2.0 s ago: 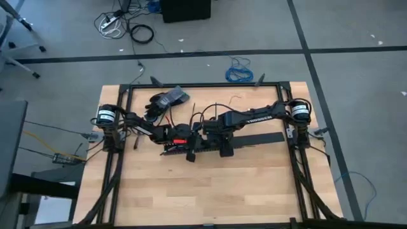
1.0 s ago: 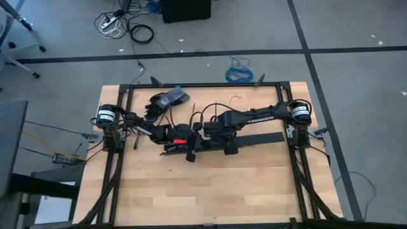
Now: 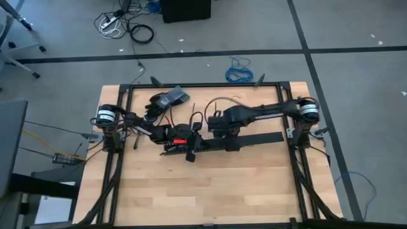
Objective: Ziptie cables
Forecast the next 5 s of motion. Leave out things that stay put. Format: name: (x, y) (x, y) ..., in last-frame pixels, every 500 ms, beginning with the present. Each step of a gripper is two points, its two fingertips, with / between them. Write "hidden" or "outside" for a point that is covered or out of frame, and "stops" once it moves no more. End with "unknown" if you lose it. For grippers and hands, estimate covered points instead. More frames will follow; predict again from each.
left gripper: (205, 141)/(205, 143) (205, 141)/(205, 143) (205, 141)/(205, 142) (204, 140)/(204, 142) (199, 139)/(198, 143) (192, 138)/(191, 145) (190, 136)/(188, 146) (191, 135)/(189, 147) (193, 137)/(190, 149) (193, 140)/(192, 153) (194, 141)/(193, 152)

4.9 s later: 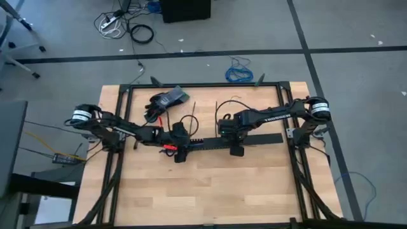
black cable duct cover: (243, 141) (243, 141) (243, 141) (235, 143) (230, 143) (228, 141) (225, 140) (222, 139) (220, 140) stops
left gripper: (195, 141)/(193, 151) (194, 141)/(193, 154) (193, 140)/(193, 151) (193, 140)/(193, 152) (193, 140)/(193, 152) (193, 140)/(193, 151) (193, 140)/(193, 151) (193, 139)/(193, 151) (191, 140)/(192, 151) (189, 140)/(189, 152) (184, 142)/(184, 152)
right gripper: (230, 136)/(231, 148) (230, 136)/(231, 148) (230, 136)/(231, 148) (224, 138)/(224, 150) (219, 139)/(220, 150) (218, 138)/(219, 148) stops

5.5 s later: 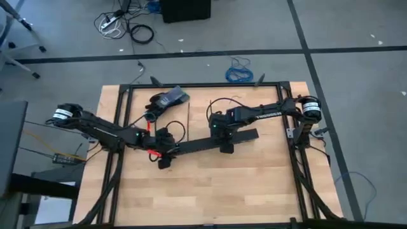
right gripper: (216, 136)/(218, 147) (216, 136)/(218, 147) (216, 136)/(218, 147) (216, 137)/(218, 148) (215, 137)/(216, 148) (211, 137)/(213, 148) (207, 138)/(209, 149) stops

